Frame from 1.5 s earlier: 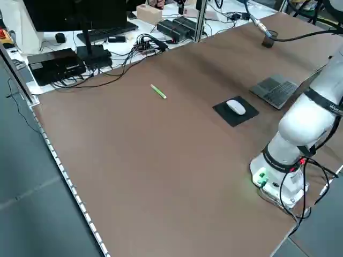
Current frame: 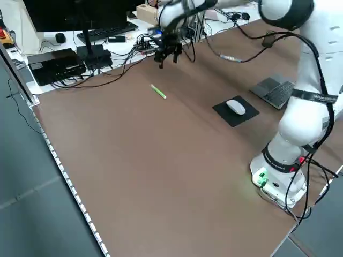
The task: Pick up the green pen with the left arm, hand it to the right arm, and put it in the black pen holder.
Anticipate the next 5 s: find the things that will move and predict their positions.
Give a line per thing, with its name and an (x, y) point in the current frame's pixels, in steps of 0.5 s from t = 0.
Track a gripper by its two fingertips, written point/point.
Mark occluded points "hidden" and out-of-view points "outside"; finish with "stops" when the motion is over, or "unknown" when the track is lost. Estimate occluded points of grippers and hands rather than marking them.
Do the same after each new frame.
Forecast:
green pen: (159, 92) (159, 92) (159, 92) (158, 92) (166, 71) (183, 44) (207, 22) (228, 15) hidden hidden hidden
black robot gripper: (161, 68)/(175, 63) (160, 83)/(173, 77) (159, 98)/(170, 92) (163, 99)/(167, 97) (170, 79)/(173, 77) (184, 52)/(187, 51) (208, 30)/(210, 29) (228, 22)/(230, 22) outside outside outside

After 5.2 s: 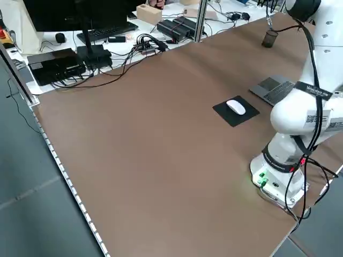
green pen: hidden hidden hidden hidden hidden (267, 2) (271, 5) (274, 10) (273, 17) (272, 23) (271, 28)
black robot gripper: outside outside outside outside outside outside outside (269, 5)/(271, 6) (269, 11)/(270, 13) (269, 17)/(270, 18) (269, 21)/(270, 23)

